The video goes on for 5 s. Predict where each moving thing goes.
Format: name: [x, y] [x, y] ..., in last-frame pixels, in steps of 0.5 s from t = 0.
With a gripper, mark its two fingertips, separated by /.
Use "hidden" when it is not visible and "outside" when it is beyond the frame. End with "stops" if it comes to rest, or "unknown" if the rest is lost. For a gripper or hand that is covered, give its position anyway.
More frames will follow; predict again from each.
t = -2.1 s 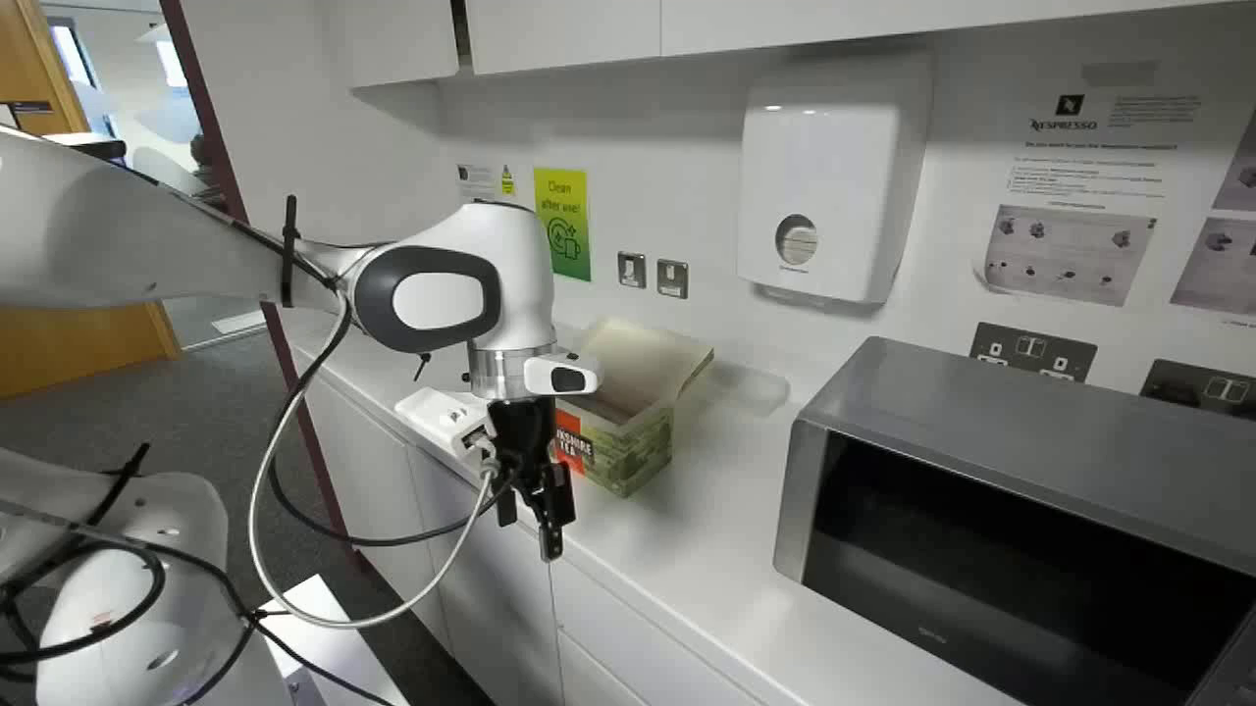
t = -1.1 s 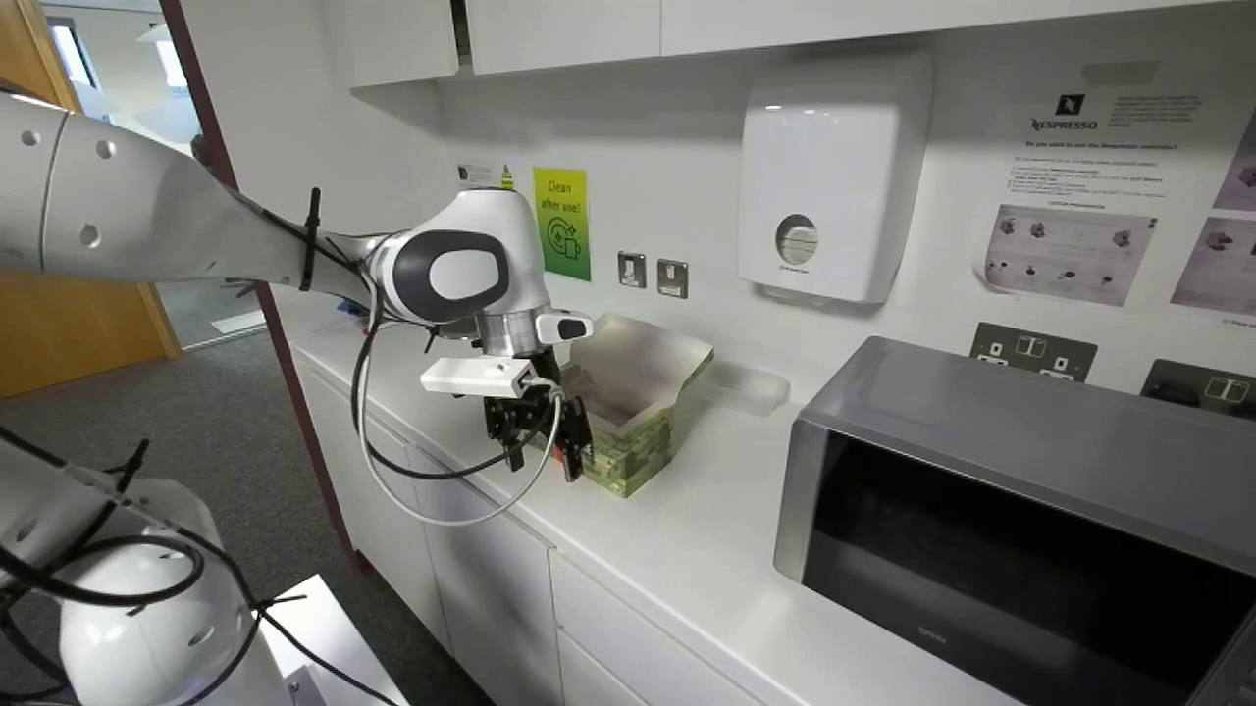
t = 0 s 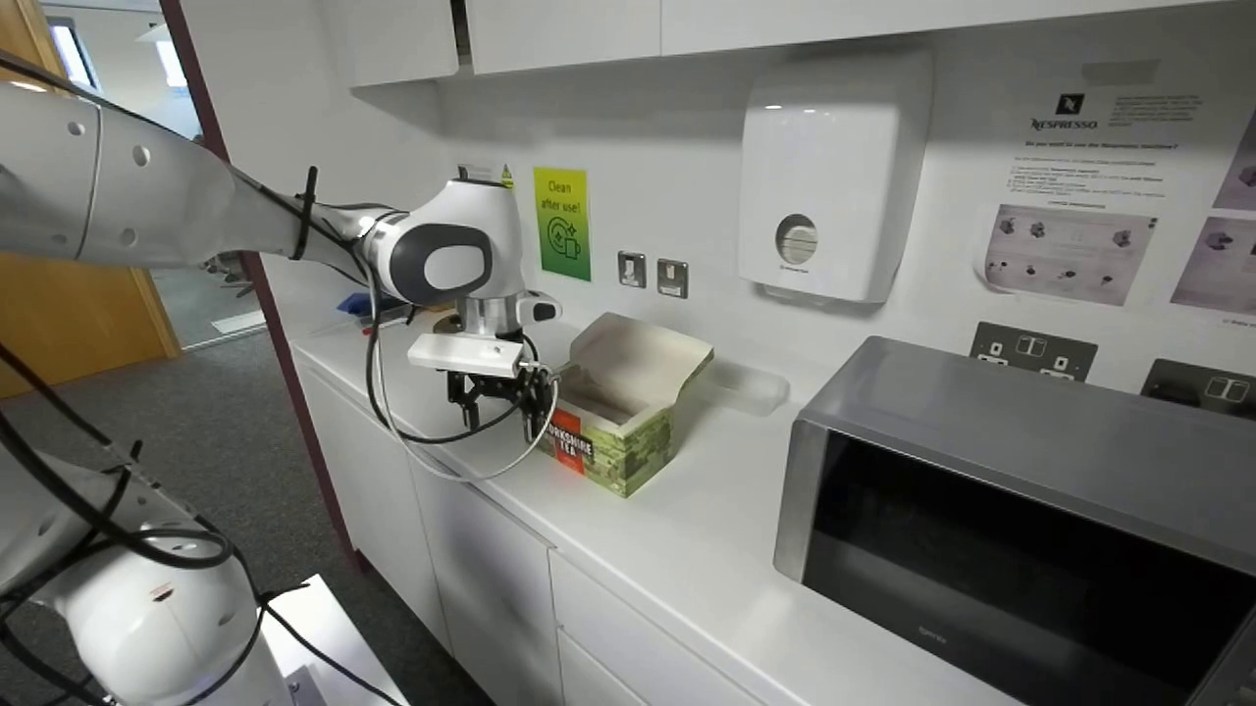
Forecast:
gripper: [533, 439]/[478, 431] [521, 429]/[468, 425] [518, 404]/[468, 405] [516, 372]/[465, 376] [517, 373]/[466, 378] [525, 380]/[476, 383] [529, 379]/[482, 383] [533, 377]/[488, 381] [534, 371]/[490, 377] [531, 360]/[487, 368] [535, 348]/[491, 355]

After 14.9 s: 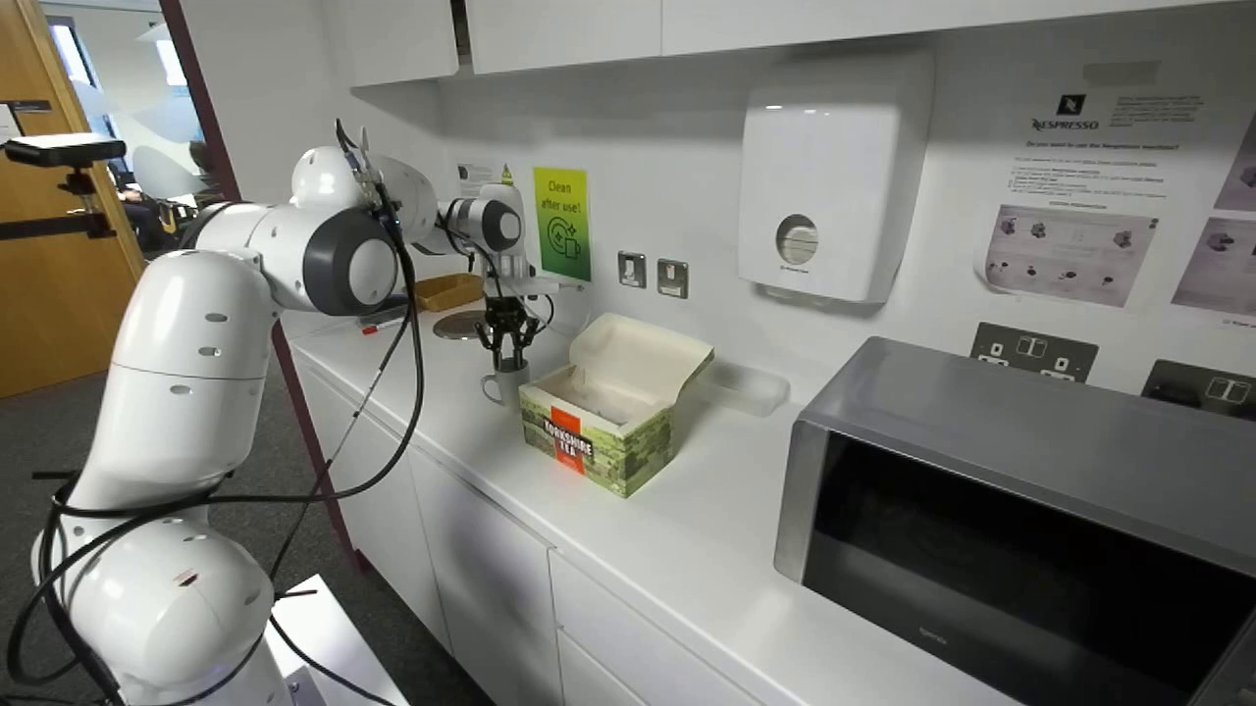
tea bag: hidden hidden hidden hidden hidden hidden hidden [508, 369] [507, 362] [503, 347] [506, 331]
gripper: [517, 368]/[501, 370] [518, 369]/[502, 371] [518, 369]/[502, 371] [519, 370]/[502, 372] [519, 375]/[504, 377] [512, 379]/[511, 379] [511, 377]/[511, 377] [508, 369]/[507, 369] [505, 357]/[505, 357] [503, 340]/[502, 340] [503, 319]/[502, 320]

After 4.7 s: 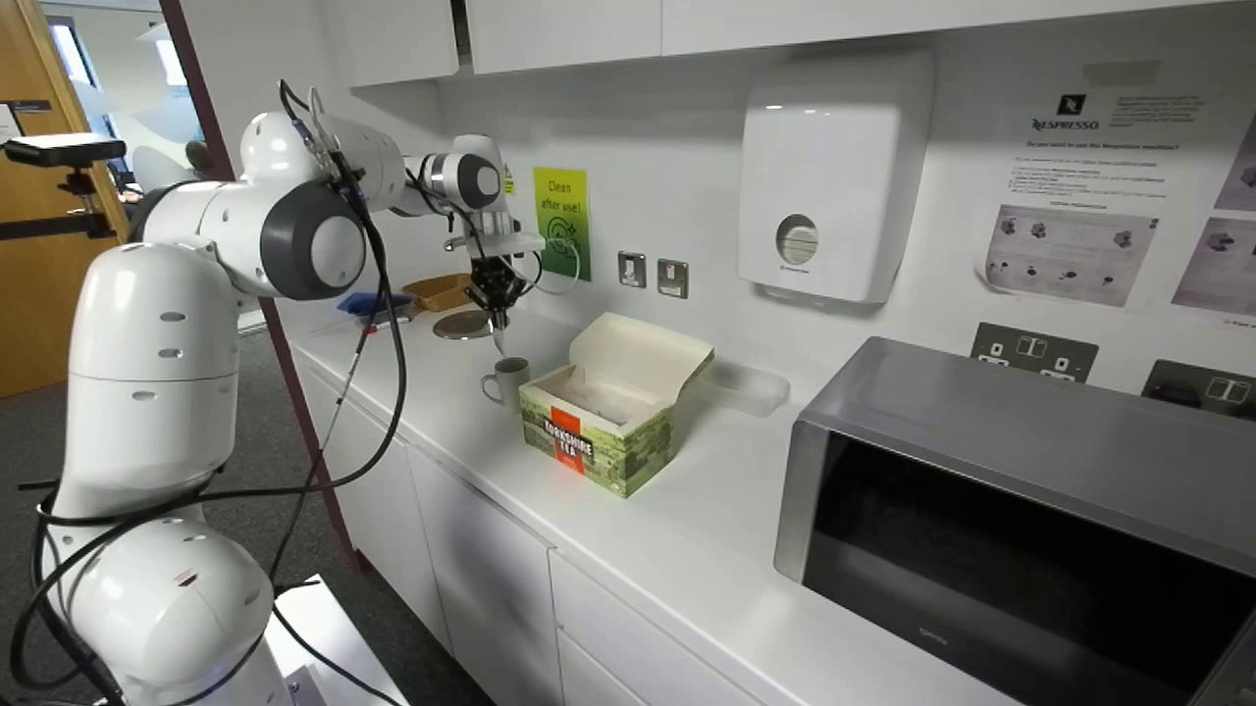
tea bag: [500, 339] [511, 323] [530, 314] [555, 329] [575, 353] [580, 371] [585, 388] [590, 401] [592, 403] [597, 403] [606, 401]
gripper: [502, 331]/[501, 331] [507, 311]/[507, 311] [532, 305]/[531, 305] [556, 320]/[555, 320] [576, 342]/[576, 342] [589, 366]/[588, 366] [590, 387]/[589, 387] [588, 397]/[588, 397] [589, 402]/[588, 402] [595, 400]/[595, 400] [607, 393]/[606, 393]

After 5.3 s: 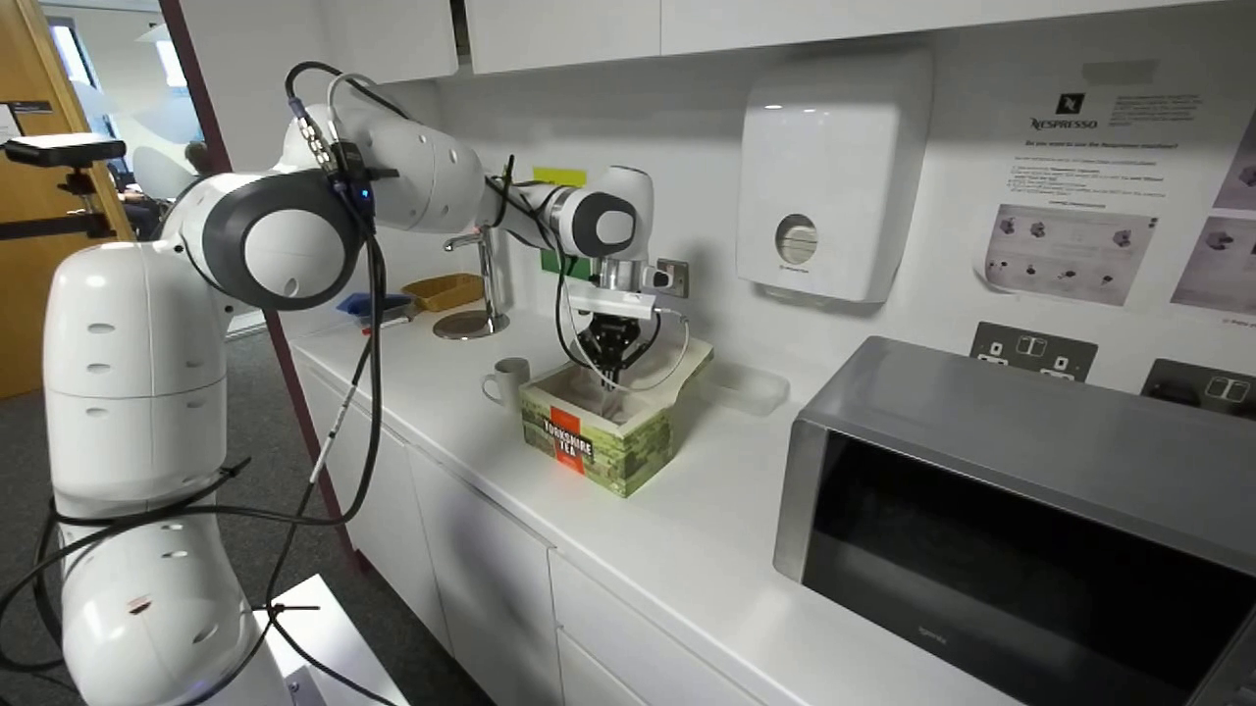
gripper: [610, 391]/[610, 391] [615, 391]/[614, 391] [624, 395]/[623, 395] [628, 398]/[628, 397] [631, 399]/[630, 399] [635, 402]/[633, 402] [649, 404]/[623, 399] [660, 399]/[611, 389] [638, 371]/[590, 364] [622, 352]/[574, 348] [622, 354]/[574, 349]

